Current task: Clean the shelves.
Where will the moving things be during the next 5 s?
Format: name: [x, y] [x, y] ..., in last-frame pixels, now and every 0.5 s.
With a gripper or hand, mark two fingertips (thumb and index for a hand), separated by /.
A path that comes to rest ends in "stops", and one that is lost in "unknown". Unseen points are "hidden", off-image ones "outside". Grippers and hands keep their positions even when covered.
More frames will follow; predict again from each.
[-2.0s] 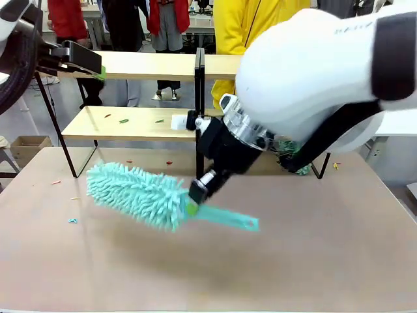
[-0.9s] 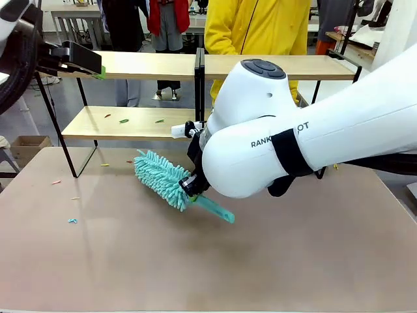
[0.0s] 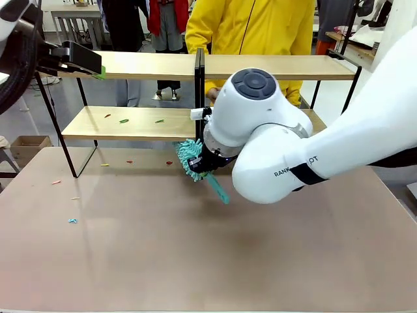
turquoise microfiber duster: [199, 166] [175, 172] [154, 173] [139, 170] [125, 173] [127, 192] [154, 195] [198, 203] [228, 214] [283, 201] [351, 112]
turquoise microfiber duster: hidden hidden hidden hidden hidden hidden [184, 99] [158, 98] [121, 98] [95, 107] [100, 110]
red paper clip: [169, 163] hidden hidden hidden hidden hidden [91, 223] stops
red paper clip: [129, 162] [129, 162] [129, 162] hidden hidden [78, 218] stops
yellow paper clip: [105, 165] [105, 165] [105, 165] [105, 165] hidden hidden [76, 224] stops
cream paper clip: [76, 198] [76, 198] [76, 198] [76, 198] [76, 198] [71, 217] stops
red paper clip: [108, 116] [108, 116] [108, 116] [108, 116] [108, 116] [108, 116] [108, 116] [108, 116] hidden hidden [47, 200]
green paper clip: [124, 121] [124, 121] [124, 121] [124, 121] hidden hidden [124, 121] hidden hidden hidden [94, 194]
green paper clip: [160, 121] [160, 121] hidden hidden hidden hidden [160, 121] hidden hidden hidden [65, 185]
hand on the left: [218, 98]/[214, 103] outside outside outside outside outside outside outside outside outside [121, 83]/[114, 86]
robot's right gripper: [206, 172]/[202, 173] [185, 185]/[181, 186] [163, 187]/[159, 188] [150, 181]/[146, 182] [142, 181]/[138, 183] [157, 186]/[155, 187] [185, 178]/[184, 179] [248, 244]/[248, 246] [263, 231]/[262, 233] [307, 221]/[306, 223] outside

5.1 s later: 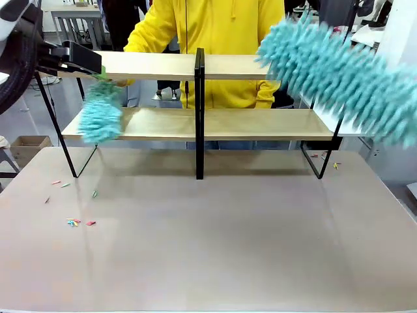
turquoise microfiber duster: [365, 91] [400, 26] [411, 10] [405, 18] [405, 18] [390, 53] [325, 179] [306, 211] [298, 204] [295, 234] [294, 234]
turquoise microfiber duster: [102, 110] [151, 105] [167, 106] hidden hidden hidden hidden hidden hidden hidden hidden
hand on the left: [121, 83]/[114, 86] [144, 87]/[136, 92] [164, 111]/[156, 116] [174, 147]/[170, 150] [171, 146]/[167, 150] [174, 145]/[170, 149] [180, 142]/[177, 145] [191, 143]/[188, 146] outside outside outside
hand on the right: outside outside outside [253, 142]/[255, 145] [253, 142]/[255, 145] [253, 142]/[255, 143] outside [263, 142]/[266, 144] [268, 143]/[270, 146] stops
robot's left gripper: [104, 73]/[59, 69] [104, 73]/[59, 69] [104, 73]/[59, 69] [104, 73]/[59, 69] [104, 73]/[59, 69] [108, 86]/[67, 82] [98, 127]/[87, 142] [91, 161]/[95, 184] [87, 148]/[91, 171] stops
robot's right gripper: outside outside outside outside outside outside [379, 211]/[382, 212] [345, 208]/[347, 208] [337, 204]/[343, 203] [341, 198]/[352, 196] [347, 175]/[362, 174]

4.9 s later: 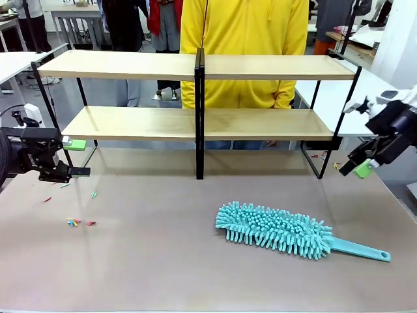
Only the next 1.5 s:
robot's right gripper: [343, 175]/[357, 176] [386, 189]/[392, 172] [377, 193]/[383, 177] [377, 195]/[384, 179]

